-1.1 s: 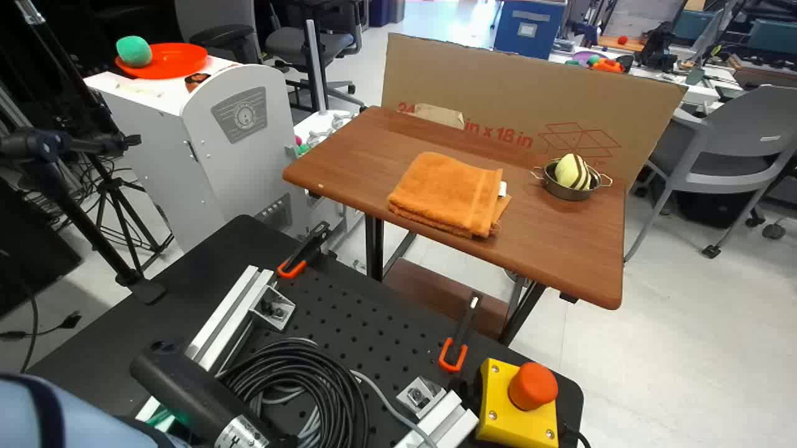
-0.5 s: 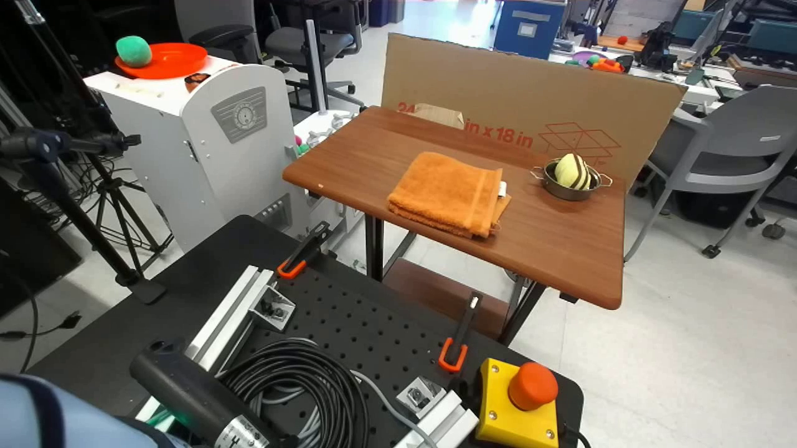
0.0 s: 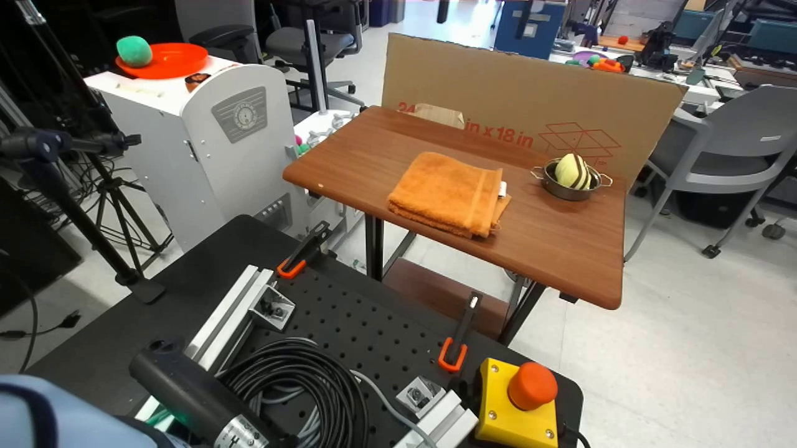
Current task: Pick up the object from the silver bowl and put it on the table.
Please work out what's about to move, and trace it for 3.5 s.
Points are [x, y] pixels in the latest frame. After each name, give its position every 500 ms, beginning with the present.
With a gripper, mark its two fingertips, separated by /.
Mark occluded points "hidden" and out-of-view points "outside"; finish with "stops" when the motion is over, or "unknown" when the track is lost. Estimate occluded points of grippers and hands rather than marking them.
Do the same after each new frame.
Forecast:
yellow striped plush toy: [573, 173] [573, 173] [573, 173] [573, 173] [573, 173] [574, 182] [575, 198] [576, 214]
gripper: [519, 40]/[448, 27] [596, 87]/[533, 76] [634, 114]/[574, 103] [612, 160]/[559, 147] [591, 184]/[553, 174] [585, 168]/[573, 165] [606, 140]/[598, 138] [588, 200]/[580, 197]

